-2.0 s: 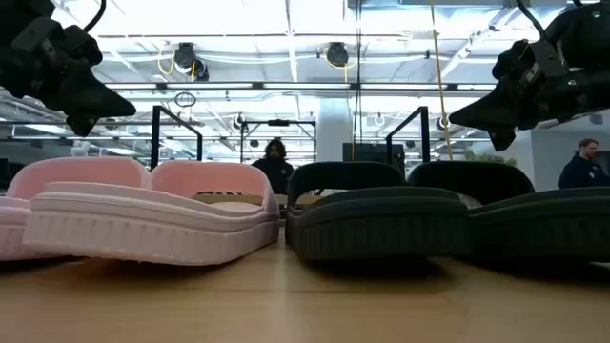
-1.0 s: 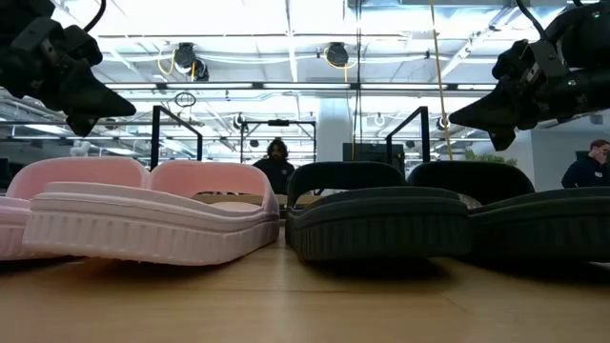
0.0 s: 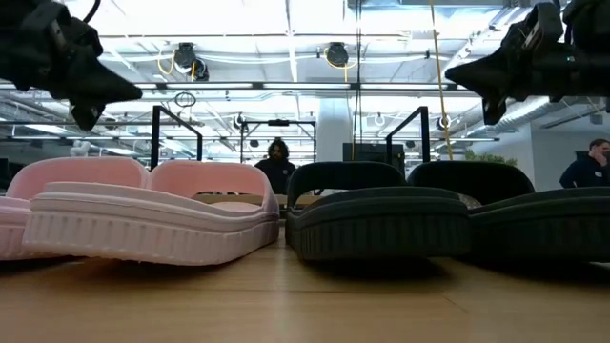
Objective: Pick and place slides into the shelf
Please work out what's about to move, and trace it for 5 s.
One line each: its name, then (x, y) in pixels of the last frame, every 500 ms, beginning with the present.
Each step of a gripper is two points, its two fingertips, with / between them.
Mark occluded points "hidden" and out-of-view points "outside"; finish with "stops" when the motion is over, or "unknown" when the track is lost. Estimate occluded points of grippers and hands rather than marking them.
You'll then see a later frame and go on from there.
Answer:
robot's left gripper: (140, 94)/(140, 92) (146, 69)/(145, 66) (134, 10)/(132, 6) outside outside outside outside outside outside outside outside
robot's right gripper: (447, 69)/(447, 69) (455, 29)/(455, 29) outside outside outside outside (478, 1)/(478, 1) (513, 46)/(513, 46) (512, 52)/(512, 52) (491, 51)/(485, 67) (534, 143)/(516, 153)

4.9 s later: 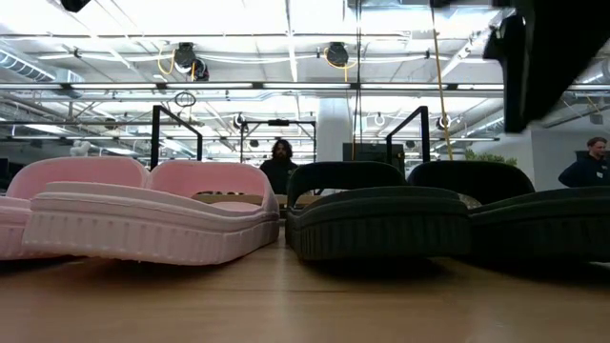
black slide sandal: (522, 213) (522, 213) (522, 213) (521, 212) (522, 213) (522, 213) (516, 210) (503, 207) (489, 204) (480, 199) (434, 112)
robot's right gripper: (529, 122)/(511, 135) (520, 155)/(508, 162) (487, 156)/(482, 161) (454, 159)/(453, 160) (451, 159)/(451, 159) (464, 186)/(463, 182) (455, 183)/(456, 178) (447, 199)/(448, 191) (432, 207)/(436, 198) (434, 199)/(435, 199) (433, 121)/(433, 121)

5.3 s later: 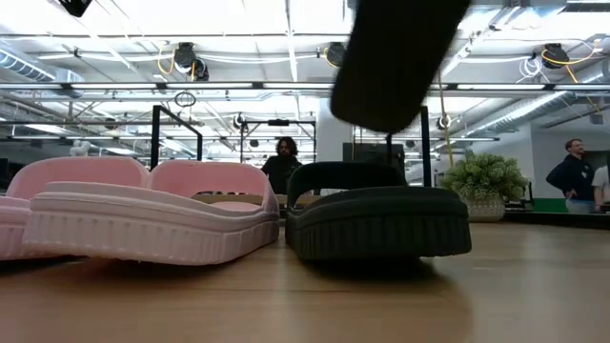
black slide sandal: (402, 52) (345, 55) (354, 112) (365, 153) (372, 168) (375, 170) (378, 173) (381, 175) stops
robot's left gripper: outside outside (125, 5)/(125, 3) (127, 9)/(126, 8) stops
robot's right gripper: (391, 47)/(391, 47) (345, 60)/(345, 60) (350, 110)/(350, 110) (361, 140)/(361, 140) (365, 157)/(365, 157) (370, 162)/(370, 162) (375, 163)/(375, 162) (375, 161)/(375, 161) (371, 160)/(371, 160) (371, 163)/(371, 163) (377, 164)/(377, 164)

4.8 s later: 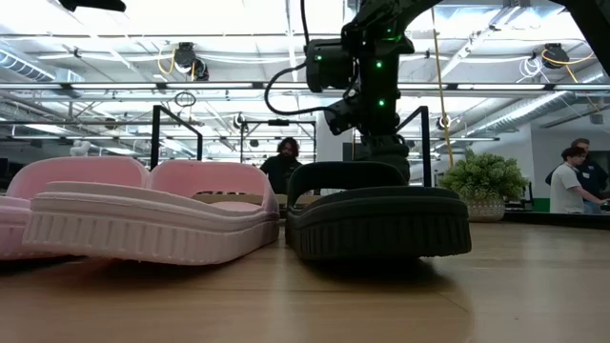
robot's left gripper: (127, 10)/(126, 9) (127, 10)/(126, 9) (126, 11)/(126, 10) (126, 11)/(126, 10) (126, 11)/(126, 10) (120, 13)/(119, 11) (124, 15)/(123, 13) (137, 36)/(135, 35) (138, 41)/(137, 40) stops
robot's right gripper: (375, 164)/(375, 164) (378, 169)/(377, 168) (380, 169)/(377, 162) (378, 152)/(376, 144) (362, 140)/(360, 132) (309, 35)/(309, 36) outside (350, 111)/(344, 112) (362, 143)/(355, 139) (372, 178)/(366, 170) (351, 189)/(349, 178)

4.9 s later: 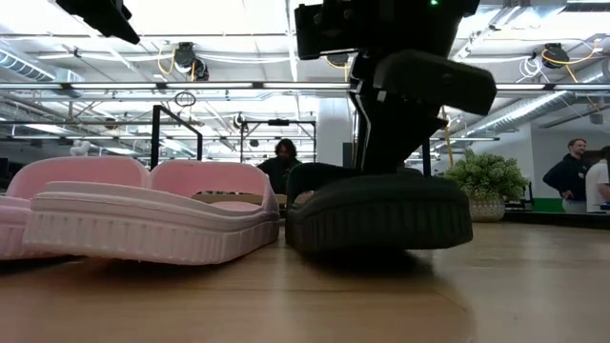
black slide sandal: (376, 210) (373, 201) (362, 139) (327, 114) (309, 141) (312, 161) (314, 164) (316, 167) (323, 172) (329, 176) (331, 176)
robot's left gripper: (137, 43)/(135, 42) (137, 43)/(135, 42) (137, 43)/(135, 42) (141, 46)/(140, 45) (142, 47)/(141, 46) (146, 50)/(145, 49) (154, 43)/(153, 42) stops
robot's right gripper: (356, 193)/(353, 183) (341, 185)/(341, 174) (340, 160)/(340, 160) (316, 95)/(316, 95) (305, 127)/(305, 127) (318, 166)/(318, 166) (316, 156)/(316, 156) (318, 154)/(318, 154) (328, 162)/(328, 162) (331, 166)/(331, 166) (336, 167)/(336, 167)

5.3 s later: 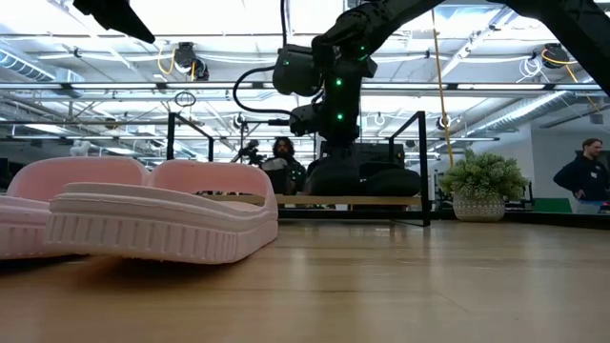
robot's right gripper: (336, 166)/(336, 166) (333, 163)/(333, 163) (337, 162)/(337, 162) (342, 163)/(342, 163) (340, 167)/(340, 166) (342, 168)/(342, 166) (344, 169)/(344, 166) (345, 169)/(345, 161) (346, 170)/(345, 159) (343, 156)/(343, 145) (345, 154)/(345, 143)

